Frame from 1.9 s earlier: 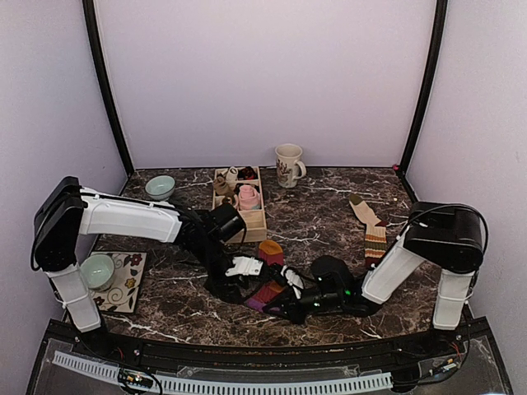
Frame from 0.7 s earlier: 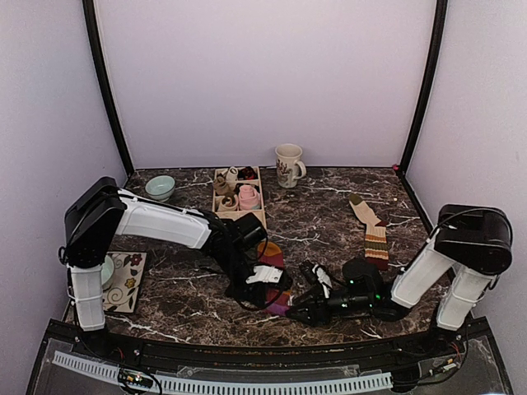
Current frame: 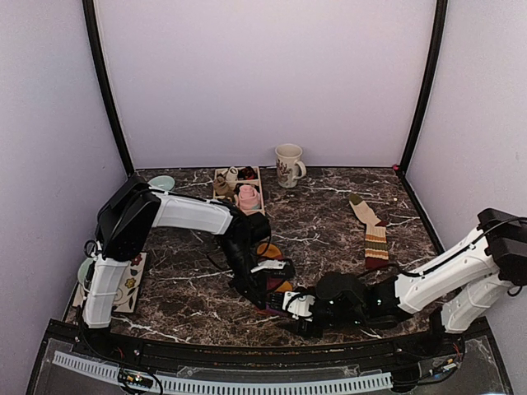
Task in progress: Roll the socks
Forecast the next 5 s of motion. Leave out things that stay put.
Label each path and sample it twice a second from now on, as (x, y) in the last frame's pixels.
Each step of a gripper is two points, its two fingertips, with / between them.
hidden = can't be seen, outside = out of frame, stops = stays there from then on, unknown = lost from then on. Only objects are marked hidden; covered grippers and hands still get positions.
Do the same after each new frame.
robot's left gripper: (263, 308)/(262, 309) (261, 310)/(260, 311) (260, 307)/(257, 311) (234, 289)/(231, 302) (241, 291)/(237, 305) (245, 288)/(242, 300) (245, 286)/(241, 300) (246, 287)/(244, 301) (247, 284)/(246, 298) (254, 286)/(250, 299) (264, 308)/(259, 318)
robot's right gripper: (277, 325)/(282, 302) (273, 324)/(274, 308) (272, 316)/(272, 315) stops

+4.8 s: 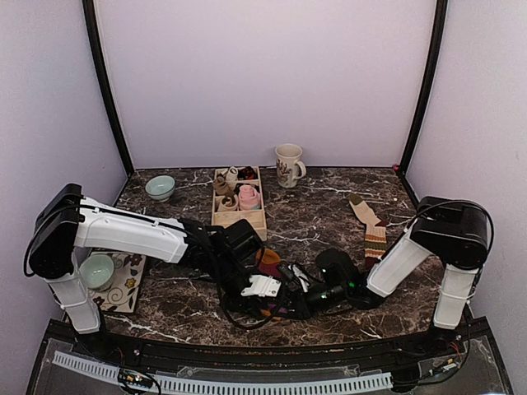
robot's left gripper: (266, 308)/(261, 318) (263, 304)/(259, 315) (264, 302)/(259, 314) (262, 305)/(261, 307) (263, 304)/(263, 306) (263, 309)/(262, 311) (262, 313)/(261, 314) (261, 316)/(260, 317) (260, 316)/(260, 317) (261, 312)/(257, 317) (238, 292)/(235, 306)
robot's right gripper: (275, 315)/(275, 314) (274, 315)/(274, 315) (274, 315)/(274, 315) (274, 315)/(275, 315) (284, 306)/(301, 295) (322, 271)/(345, 256) (292, 317)/(298, 292) (271, 326)/(271, 306) (264, 323)/(264, 310) (267, 318)/(267, 317) (266, 312)/(267, 311)

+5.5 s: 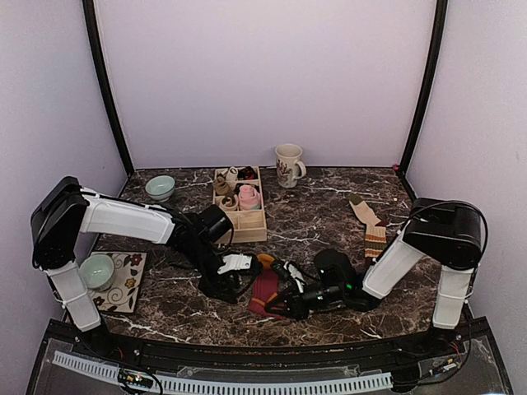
robot's left gripper: (239, 287)/(235, 303) (259, 295)/(253, 311) (260, 302)/(255, 315) (259, 306)/(258, 310) stops
robot's right gripper: (268, 310)/(268, 309) (267, 309)/(268, 309) (269, 307)/(269, 307) (269, 306)/(270, 306) (279, 305)/(284, 303) (296, 263)/(317, 244) (297, 267)/(319, 244) (303, 268)/(323, 244) (283, 309)/(290, 284) (268, 307)/(271, 296) (273, 312)/(276, 302)

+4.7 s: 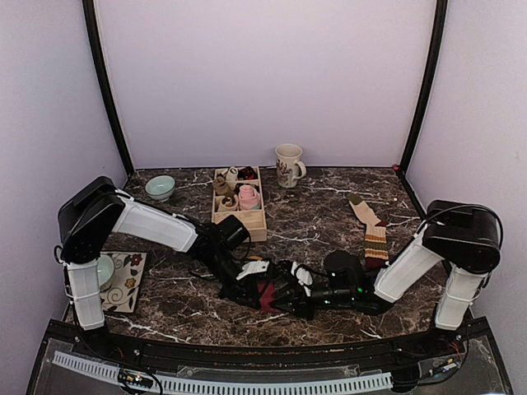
magenta sock with orange toe and purple cuff: (265, 287) (265, 287) (263, 285) (258, 285) (253, 285) stops
robot's left gripper: (259, 305)/(259, 307) (259, 305)/(258, 307) (254, 293)/(251, 308) (238, 286)/(236, 306) (250, 296)/(245, 314) (252, 290)/(247, 309) (257, 284)/(254, 300) (251, 292)/(249, 303) (252, 298)/(251, 301) (256, 302)/(256, 303) (257, 303)/(257, 305)
robot's right gripper: (270, 305)/(272, 298) (273, 308)/(275, 301) (274, 304)/(274, 303) (270, 303)/(271, 302) (265, 302)/(266, 302) (265, 304)/(266, 303) (265, 303)/(266, 303) (265, 303)/(266, 303) (265, 303)/(268, 302) (275, 286)/(298, 278) (292, 256)/(314, 253)

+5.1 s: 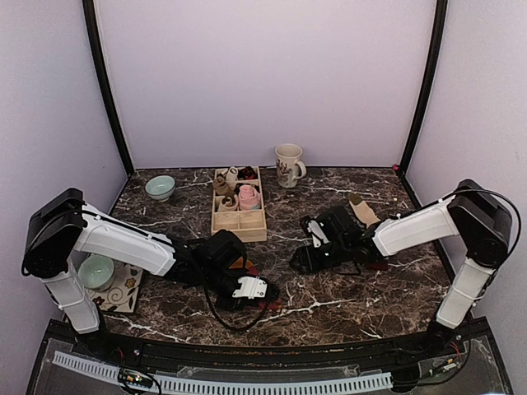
magenta sock with orange toe and purple cuff: (253, 287) (253, 287) (255, 287) (263, 285) (267, 285) (272, 284) (270, 285) stops
robot's right gripper: (290, 263)/(307, 260) (250, 257)/(250, 257) (246, 267)/(246, 267) (266, 264)/(266, 264) (270, 262)/(270, 262) (281, 255)/(281, 255) (296, 253)/(302, 251) (293, 297)/(296, 286) (284, 312)/(286, 299) (276, 326)/(278, 288) (283, 309)/(298, 274)

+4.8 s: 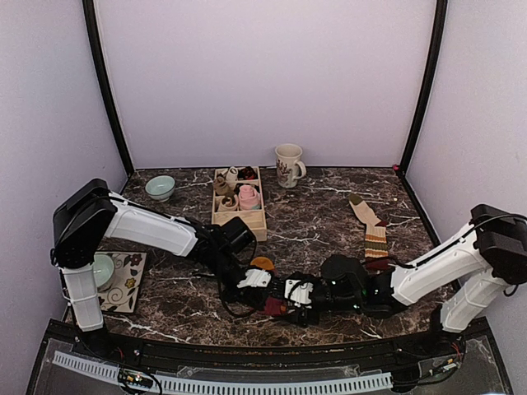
magenta sock with orange toe and purple cuff: (268, 287) (268, 288) (268, 288) (268, 288) (268, 288) (268, 288) (267, 288) (259, 286) (254, 286) (249, 294) (244, 301)
robot's left gripper: (261, 309)/(261, 310) (261, 308)/(261, 310) (261, 309)/(261, 310) (261, 309)/(261, 310) (261, 309)/(261, 310) (261, 309)/(261, 310) (261, 309)/(261, 310) (250, 299)/(246, 308) (227, 291)/(225, 300) (218, 289)/(215, 299) (218, 288)/(216, 299)
robot's right gripper: (273, 317)/(277, 287) (309, 282)/(331, 273) (296, 303)/(313, 282) (287, 313)/(292, 294) (275, 330)/(275, 308) (271, 324)/(271, 304) (272, 319)/(272, 305) (265, 313)/(266, 305) (260, 309)/(261, 307) (251, 310)/(251, 308) (251, 318)/(252, 317)

